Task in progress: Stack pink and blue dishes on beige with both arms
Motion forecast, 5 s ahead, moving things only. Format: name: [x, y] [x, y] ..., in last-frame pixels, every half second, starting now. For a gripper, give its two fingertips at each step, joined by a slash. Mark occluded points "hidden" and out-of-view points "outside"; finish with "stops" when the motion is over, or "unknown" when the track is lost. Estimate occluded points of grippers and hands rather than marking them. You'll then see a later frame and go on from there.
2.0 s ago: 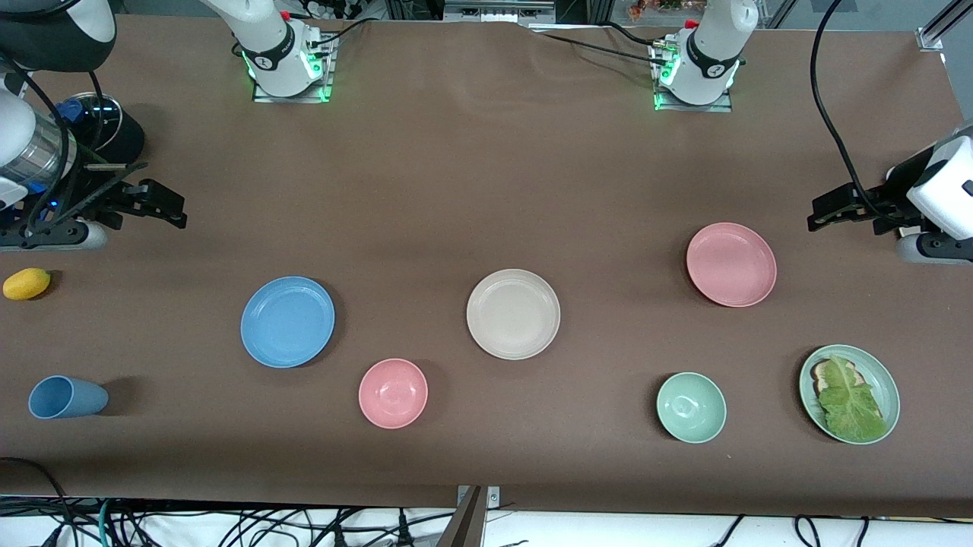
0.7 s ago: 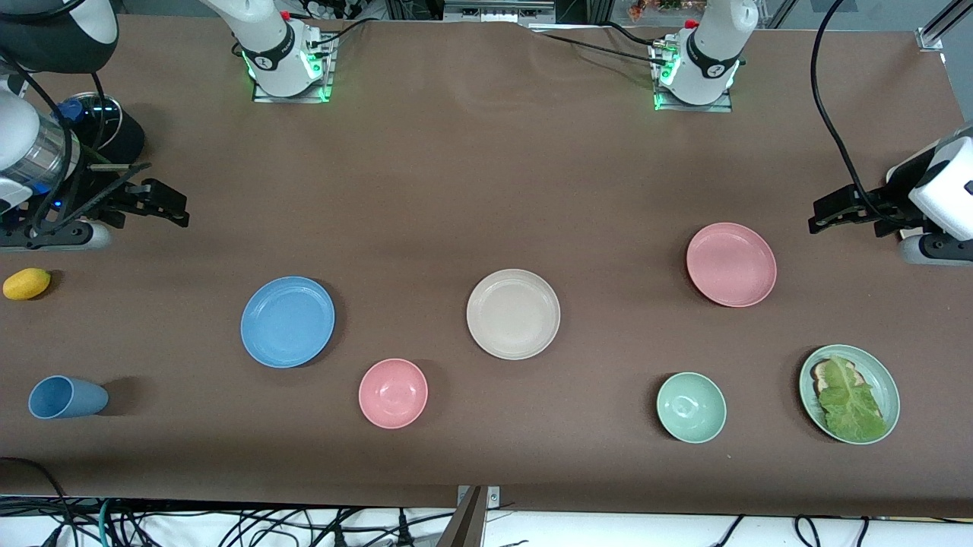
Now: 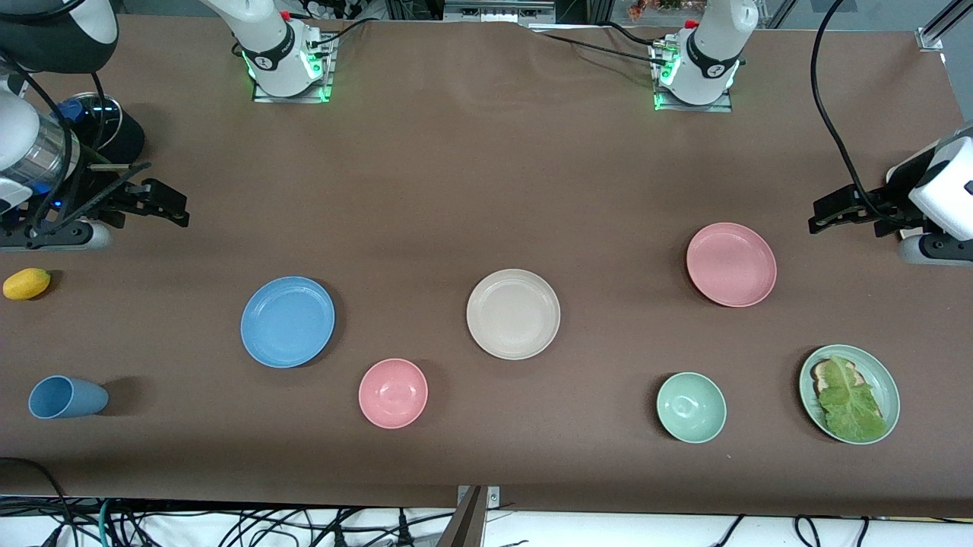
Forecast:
robot's left gripper: [812, 226]/[873, 230] [811, 227]/[872, 230] [785, 247]/[841, 251] [752, 276]/[802, 278] [732, 284]/[779, 287] [753, 288]/[794, 293] [770, 271]/[807, 279] [767, 263]/[803, 271] [761, 265]/[795, 273] [753, 271]/[783, 278] [760, 275]/[766, 276]
robot's right gripper: [125, 223]/[183, 222] [125, 223]/[183, 222] [125, 223]/[183, 222] [124, 223]/[183, 222] [122, 223]/[181, 222] [105, 227]/[163, 229] [102, 244]/[160, 247] [121, 261]/[178, 257] [140, 287]/[194, 283] [177, 325]/[225, 321] [205, 330]/[246, 327]

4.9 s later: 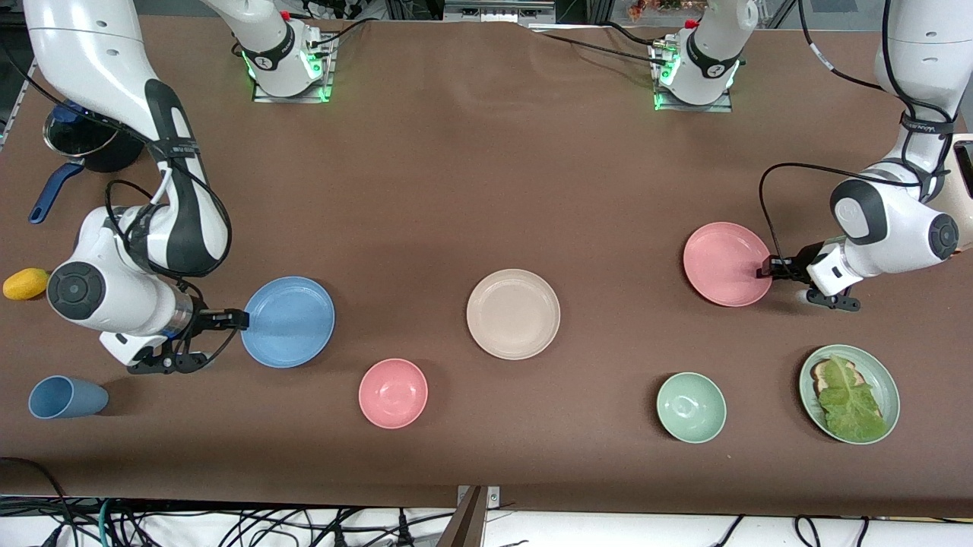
pink plate: [728, 264] [724, 267] [677, 278] [616, 287] [536, 292] [506, 296] [510, 300] [513, 310] stops
blue plate: [287, 322] [287, 322] [288, 322] [290, 322] [293, 326] [286, 327] [279, 303] [346, 297] [417, 300] [466, 302] [495, 312]
robot's left gripper: [757, 274]/[769, 277] [762, 274]/[763, 275] [752, 282]/[753, 283] [660, 288]/[661, 288] [576, 285]/[578, 285] [546, 288]/[548, 288] [549, 291]/[551, 291] [549, 297]/[560, 295] [547, 305]/[583, 300] [601, 289]/[642, 287] [694, 292]/[738, 302]
robot's right gripper: [200, 329]/[242, 326] [219, 336]/[256, 334] [236, 329]/[258, 329] [242, 326]/[259, 326] [249, 327]/[251, 327] [233, 330]/[235, 329] [215, 304]/[217, 304] [286, 296]/[288, 296] [364, 293]/[367, 294] [420, 289]/[422, 289] [454, 295]/[456, 296]

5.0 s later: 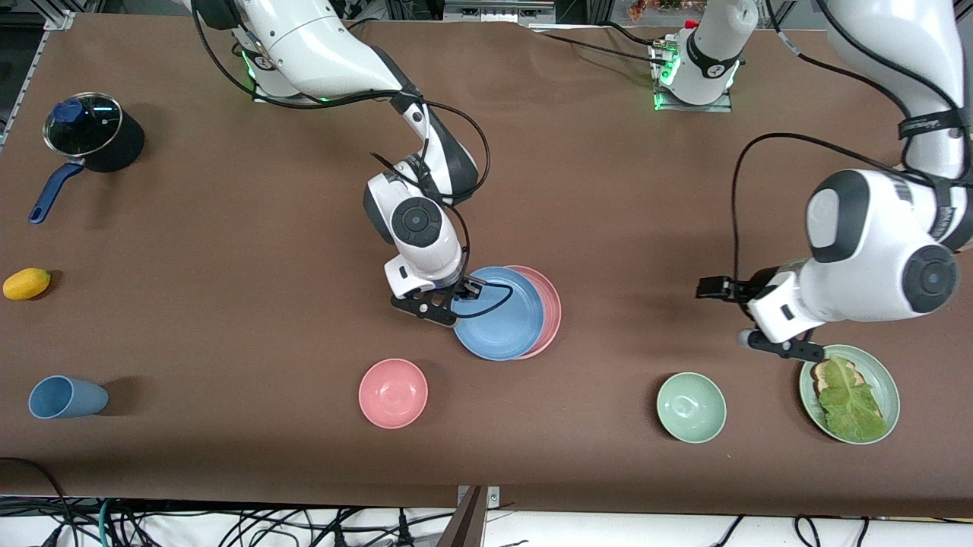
robot's left gripper: [700, 292]/[743, 303] [761, 287]/[809, 302] [799, 261]/[855, 280] [817, 258]/[879, 271] [848, 250]/[913, 255] [855, 255]/[920, 258] [833, 254]/[884, 250] [828, 229]/[889, 223] [831, 208]/[893, 206] [825, 201]/[887, 201] [819, 203]/[880, 202]
robot's right gripper: [454, 296]/[456, 296] [464, 292]/[466, 293] [467, 289]/[472, 291] [447, 283]/[478, 300] [339, 293]/[386, 307] [219, 267]/[272, 276] [157, 240]/[213, 245] [168, 237]/[221, 238] [167, 199]/[218, 199] [150, 202]/[205, 201] [125, 204]/[186, 203]

